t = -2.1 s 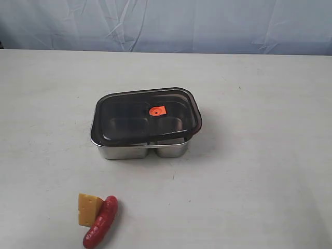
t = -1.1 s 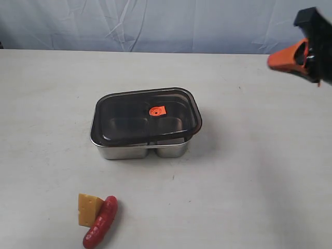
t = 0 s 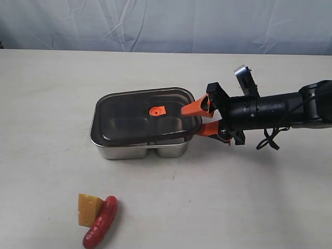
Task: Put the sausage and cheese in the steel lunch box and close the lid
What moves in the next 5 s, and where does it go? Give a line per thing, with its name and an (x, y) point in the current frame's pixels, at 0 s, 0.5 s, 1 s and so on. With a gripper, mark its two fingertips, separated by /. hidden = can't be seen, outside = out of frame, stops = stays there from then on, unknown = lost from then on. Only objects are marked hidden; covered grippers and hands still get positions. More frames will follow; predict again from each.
dark transparent lid with orange valve: (146, 116) (144, 113) (141, 109) (138, 105) (179, 98) (226, 89) (269, 84) (248, 117) (248, 143) (244, 159) (236, 174)
robot's right gripper: (182, 111)/(195, 130) (186, 118)/(190, 124) (182, 116)/(185, 122) (180, 104)/(183, 109) (182, 86)/(185, 91) outside (299, 76)/(306, 70) (268, 140)/(274, 131) (255, 200)/(259, 188) (244, 200)/(250, 186) (240, 203)/(250, 185)

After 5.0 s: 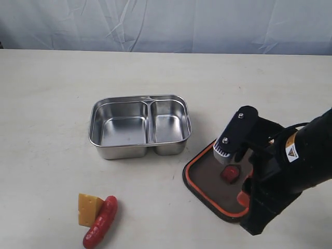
red sausage: (102, 222) (102, 222) (102, 222) (102, 222) (102, 222) (102, 222) (102, 222) (102, 222) (100, 223) (99, 223) (106, 198)
robot's left gripper: outside outside outside outside (30, 192)/(30, 192) (101, 174)/(101, 174) (81, 223)/(106, 229) (83, 225)/(109, 232) (86, 229)/(112, 235) (93, 232)/(109, 235) (100, 216)/(116, 219)
robot's right gripper: (241, 204)/(251, 185) (221, 163)/(221, 163) (228, 162)/(228, 162) (229, 163)/(229, 163) (230, 166)/(230, 166) (235, 176)/(235, 176) (239, 183)/(239, 183) (241, 184)/(241, 184) (242, 184)/(242, 183) (245, 191)/(245, 191) (247, 194)/(247, 194)

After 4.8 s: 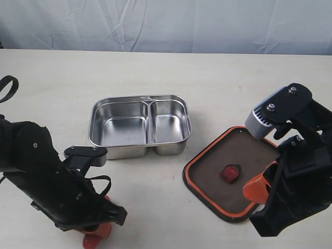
red sausage: (99, 223) (118, 161) (116, 107) (129, 123) (134, 129) stops
yellow cheese wedge: hidden (78, 201) (78, 201) (78, 201) (78, 201) (78, 201) (78, 201) (78, 201) (78, 201) (73, 201) (71, 188)
robot's left gripper: (93, 232)/(110, 236) (115, 167)/(131, 170) (115, 113)/(130, 114) (119, 105)/(139, 108) (113, 121)/(114, 121) (42, 184)/(52, 187) (33, 189)/(67, 187) (59, 194)/(93, 187) (65, 200)/(97, 193) (60, 203)/(84, 201) (57, 188)/(80, 187)
robot's right gripper: (247, 194)/(247, 194) (247, 194)/(248, 194) (248, 194)/(248, 194) (252, 201)/(252, 201) (258, 212)/(258, 212) (249, 198)/(249, 198) (249, 197)/(249, 197) (246, 195)/(247, 195) (247, 194)/(247, 194) (250, 199)/(250, 199) (250, 199)/(251, 198)

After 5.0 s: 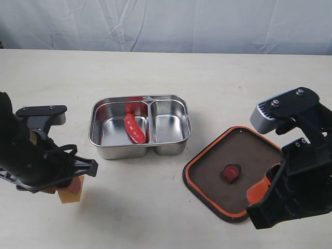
dark transparent lid with orange valve: (236, 174) (236, 174) (236, 174) (236, 174) (236, 174) (236, 174) (236, 174) (236, 174) (238, 176) (239, 170) (229, 159)
yellow cheese wedge: (71, 188) (95, 144) (131, 103) (149, 112) (166, 122) (169, 126) stops
robot's left gripper: (57, 188)/(80, 187) (80, 144)/(101, 143) (120, 101)/(139, 100) (160, 102)/(176, 101) (161, 105)/(182, 104) (158, 98)/(158, 98) (112, 133)/(112, 133) (98, 141)/(98, 141) (98, 140)/(98, 140) (102, 139)/(124, 147) (110, 134)/(133, 139)
robot's right gripper: (250, 199)/(251, 198) (248, 187)/(249, 187) (270, 156)/(270, 156) outside outside outside (303, 130)/(324, 131) (279, 151)/(296, 152) (281, 162)/(288, 162) (290, 150)/(292, 150) (286, 138)/(289, 138)

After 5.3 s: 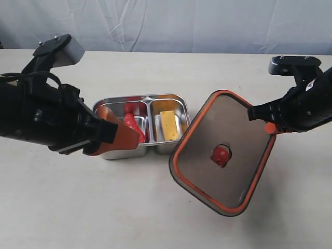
dark transparent lid with orange valve: (223, 153) (195, 146) (184, 140) (176, 137) (159, 135) (154, 122) (143, 103) (129, 80) (131, 81) (142, 97) (141, 108)
robot's left gripper: (113, 134)/(136, 139) (117, 128)/(140, 133) (124, 122)/(147, 126) (130, 122)/(152, 125) (140, 130)/(146, 130) (135, 123)/(141, 125) (119, 73)/(125, 78) (97, 56)/(100, 66) (121, 76)/(121, 84) (127, 91)/(127, 99) (125, 111)/(125, 119)
robot's right gripper: (269, 130)/(271, 130) (236, 118)/(238, 118) (226, 116)/(227, 116) (221, 114)/(223, 114) (209, 113)/(210, 113) (203, 109)/(220, 110) (250, 52)/(269, 59) (253, 60)/(272, 66) (252, 63)/(271, 68) (255, 78)/(274, 81) (255, 78)/(275, 81)

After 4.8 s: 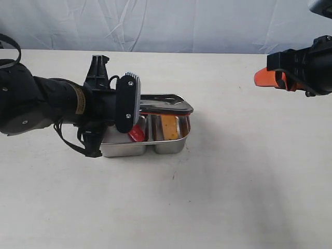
dark transparent lid with orange valve: (142, 105) (140, 113) (139, 121) (138, 124) (138, 122) (139, 120) (138, 122) (136, 122) (136, 121) (136, 119) (140, 114)
robot's left gripper: (125, 108)/(125, 116) (121, 113)/(121, 130) (110, 121)/(109, 152) (109, 124)/(109, 154) (107, 114)/(108, 146) (111, 109)/(113, 141) (107, 114)/(108, 145) (103, 164)/(103, 165) (111, 165)/(111, 166) (111, 158)/(111, 158) (118, 147)/(118, 147)
robot's right gripper: (255, 78)/(275, 81) (256, 78)/(275, 82) (256, 82)/(276, 85) (256, 85)/(276, 87) (257, 85)/(276, 88) (255, 89)/(275, 92) (254, 92)/(273, 96) (256, 94)/(272, 97) stops

